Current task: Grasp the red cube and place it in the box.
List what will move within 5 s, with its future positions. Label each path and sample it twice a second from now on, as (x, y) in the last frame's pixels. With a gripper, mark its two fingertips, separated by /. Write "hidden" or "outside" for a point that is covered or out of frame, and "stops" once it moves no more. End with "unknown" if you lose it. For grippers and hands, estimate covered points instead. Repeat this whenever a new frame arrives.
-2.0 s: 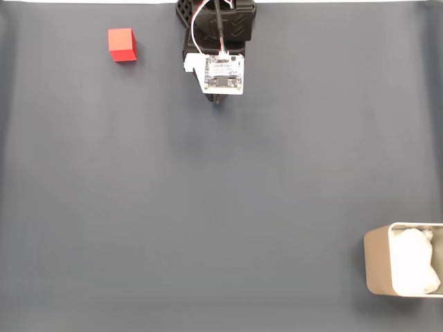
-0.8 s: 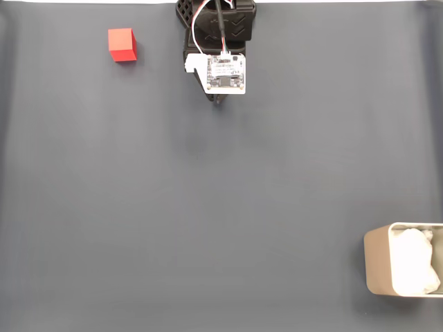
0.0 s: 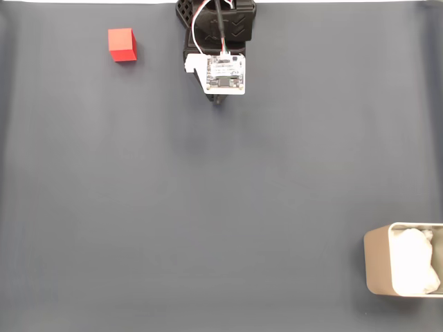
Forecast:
black robot gripper: (213, 101)/(218, 103) (219, 116)/(230, 116) (223, 109)/(234, 110) (184, 100)/(196, 104) (134, 70)/(142, 76) (100, 25)/(105, 33) (91, 1)/(93, 11) outside outside (112, 0)/(113, 17) (116, 0)/(115, 43)

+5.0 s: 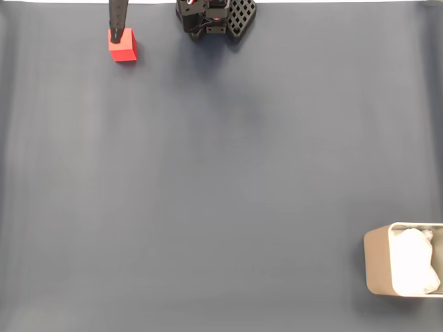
red cube: (123, 45) (123, 45) (123, 45) (123, 45) (123, 45) (123, 45) (123, 45) (123, 44) (123, 42) (116, 45) (84, 71)
black robot gripper: (116, 0)/(115, 43) (118, 8)/(115, 55) (121, 15)/(119, 63) (127, 21)/(125, 69) (131, 27)/(129, 74) (129, 30)/(128, 77) (129, 30)/(127, 69) (129, 30)/(125, 63) (128, 30)/(125, 59) (121, 36)/(119, 62) (83, 61)/(93, 90)

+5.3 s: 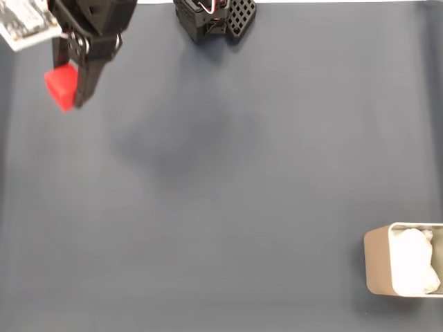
red cube: (64, 87) (156, 146) (248, 205) (341, 230) (404, 243) (432, 252) (432, 256) (432, 259) (428, 263) (414, 264) (401, 259)
black robot gripper: (61, 76)/(78, 107) (145, 142)/(173, 157) (229, 209)/(269, 207) (320, 239)/(359, 221) (385, 255)/(419, 229) (416, 264)/(442, 237) (416, 268)/(442, 241) (416, 272)/(442, 245) (418, 273)/(442, 243) (423, 274)/(442, 239) (424, 275)/(442, 240)

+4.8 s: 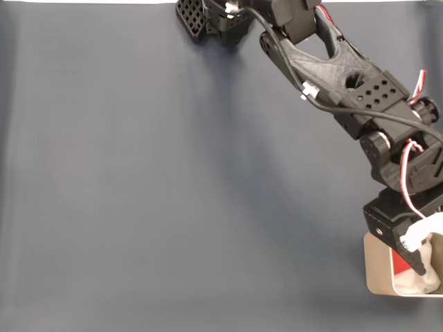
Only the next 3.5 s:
black robot gripper: (424, 275)/(442, 239) (424, 275)/(442, 241) (376, 282)/(393, 256) (257, 297)/(269, 293) (218, 189)/(228, 190) (215, 128)/(222, 130) (215, 106)/(220, 108) (215, 102)/(220, 104)

